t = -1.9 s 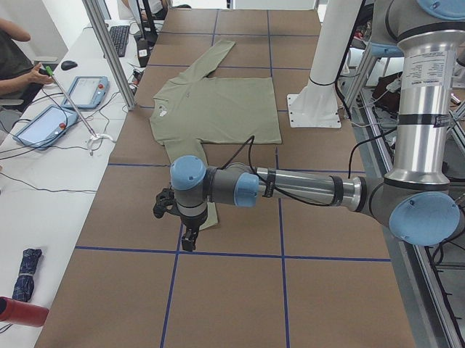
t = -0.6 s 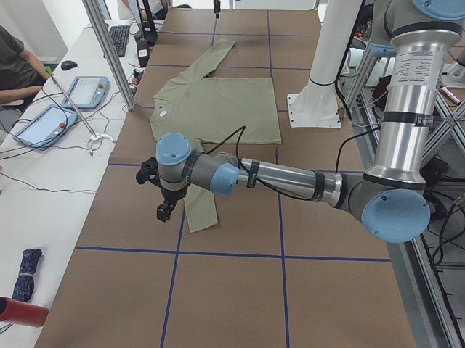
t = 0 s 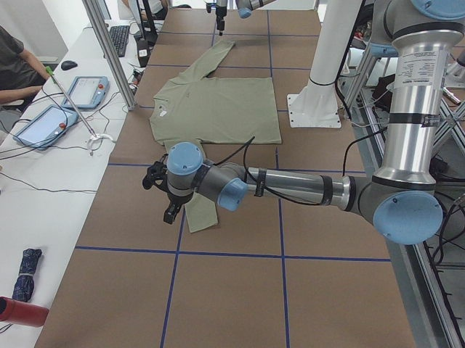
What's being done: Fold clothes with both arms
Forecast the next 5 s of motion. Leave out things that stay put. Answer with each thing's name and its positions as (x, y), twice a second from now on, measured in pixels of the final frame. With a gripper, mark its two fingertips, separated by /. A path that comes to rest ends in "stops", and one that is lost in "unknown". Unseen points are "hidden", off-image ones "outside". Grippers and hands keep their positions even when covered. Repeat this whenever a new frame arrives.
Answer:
robot's right gripper: (221, 36)/(219, 31) (224, 41)/(222, 36) (225, 43)/(224, 37) (226, 44)/(225, 38) (227, 44)/(226, 41) (225, 43)/(225, 43) (221, 43)/(221, 43) (207, 48)/(207, 48) (193, 67)/(193, 66) (189, 92)/(189, 92) (204, 117)/(204, 117)

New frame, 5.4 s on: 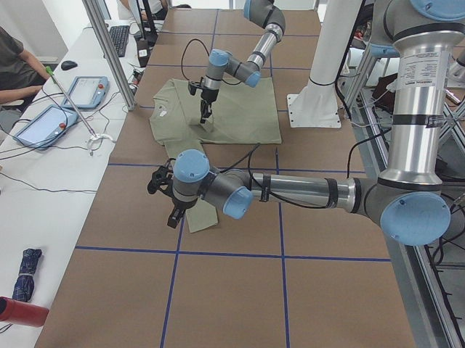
robot's left gripper: (175, 222)/(188, 200) (175, 223)/(187, 201) (174, 226)/(186, 204) (181, 214)/(187, 193) (198, 220)/(199, 200) (203, 234)/(203, 214) (202, 236)/(202, 217) (202, 235)/(202, 217) (204, 234)/(204, 216) (204, 231)/(204, 221) (204, 221)/(204, 220)
robot's right gripper: (202, 123)/(202, 122) (200, 127)/(199, 125) (202, 129)/(199, 120) (204, 109)/(205, 99) (207, 69)/(209, 60) (216, 46)/(216, 38) (219, 42)/(219, 34) stops

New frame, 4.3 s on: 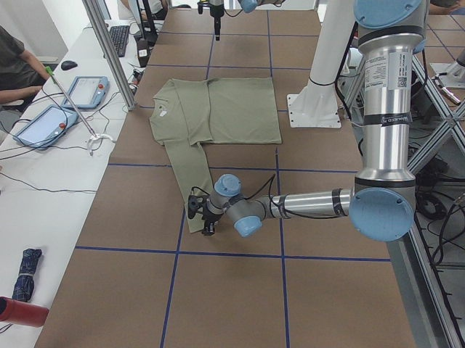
olive long-sleeve shirt: (210, 123) (210, 122) (211, 122) (211, 119) (213, 116) (214, 113) stops
robot's left gripper: (204, 233)/(204, 219) (204, 226)/(204, 222) (205, 211)/(205, 210) (198, 179)/(198, 178) (186, 127)/(186, 126) (191, 73)/(191, 72) (205, 68)/(205, 67) (209, 68)/(209, 67) (218, 62)/(216, 59) (225, 71)/(219, 57) (220, 85)/(213, 69)
robot's right gripper: (219, 41)/(219, 33) (219, 39)/(219, 32) (219, 39)/(220, 31) (225, 36)/(225, 28) (228, 33)/(228, 25) stops

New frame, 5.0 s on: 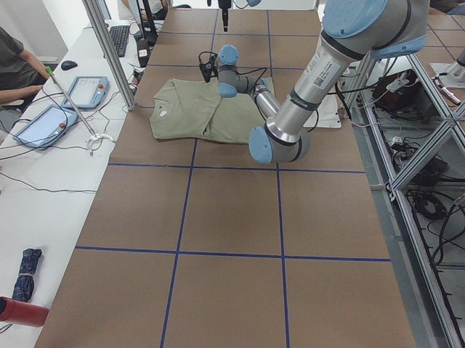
robot's left gripper: (220, 85)/(213, 69) (224, 97)/(221, 81) (232, 117)/(232, 100) (235, 118)/(235, 101) (235, 117)/(235, 101) (235, 116)/(235, 99) (235, 116)/(235, 99) (236, 115)/(236, 98) (236, 114)/(236, 98) (236, 116)/(236, 99) (253, 124)/(251, 108)
robot's right gripper: (227, 32)/(226, 25) (234, 45)/(234, 39) (252, 66)/(252, 59) (266, 79)/(267, 71) (267, 83)/(268, 74) (269, 83)/(270, 76) (270, 84)/(270, 76) (270, 84)/(270, 77) (271, 82)/(271, 80) (271, 80)/(271, 80) (268, 79)/(268, 79)

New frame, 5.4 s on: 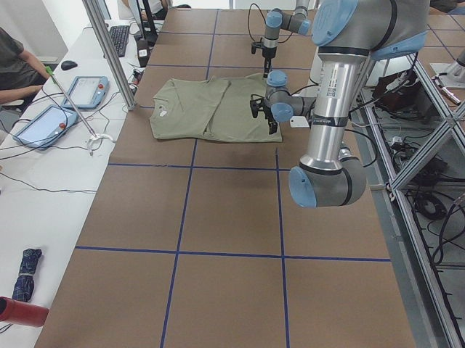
olive long-sleeve shirt: (216, 109) (216, 109) (216, 109) (216, 109) (216, 108) (216, 107) (218, 105) (229, 103) (236, 103) (230, 106) (225, 107)
robot's left gripper: (270, 134)/(267, 120) (275, 144)/(271, 131) (275, 144)/(272, 132) (275, 144)/(272, 133) (275, 140)/(273, 136) (275, 136)/(275, 136) (279, 125)/(279, 125) (294, 114)/(294, 114) (308, 105)/(307, 105) (288, 104)/(288, 104) (255, 106)/(255, 106)
robot's right gripper: (265, 78)/(265, 78) (264, 77)/(264, 77) (263, 76)/(263, 76) (263, 76)/(263, 76) (263, 76)/(263, 76) (263, 76)/(263, 75) (265, 70)/(265, 70) (280, 59)/(280, 59) (287, 52)/(287, 52) (264, 51)/(264, 51) (239, 50)/(239, 50)

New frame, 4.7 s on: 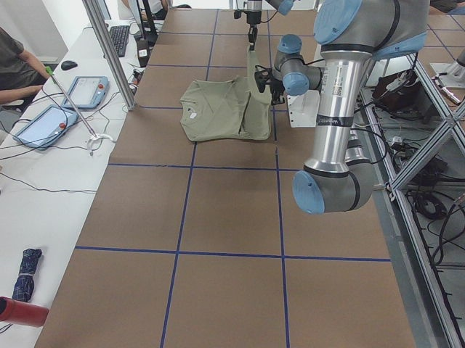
olive long-sleeve shirt: (228, 107) (223, 107) (218, 108) (215, 108) stops
robot's left gripper: (273, 105)/(273, 105) (241, 108)/(241, 107) (216, 115)/(216, 115) (202, 125)/(202, 125) (197, 130)/(197, 129) (196, 132)/(196, 132) (194, 135)/(194, 135) (193, 135)/(193, 135) (191, 135)/(191, 135) (191, 135)/(190, 134) (192, 138)/(189, 127)
robot's right gripper: (252, 51)/(252, 51) (229, 51)/(229, 51) (212, 58)/(212, 58) (201, 64)/(201, 63) (195, 69)/(195, 69) (193, 71)/(193, 71) (192, 70)/(192, 70) (191, 69)/(191, 69) (189, 69)/(190, 69) stops

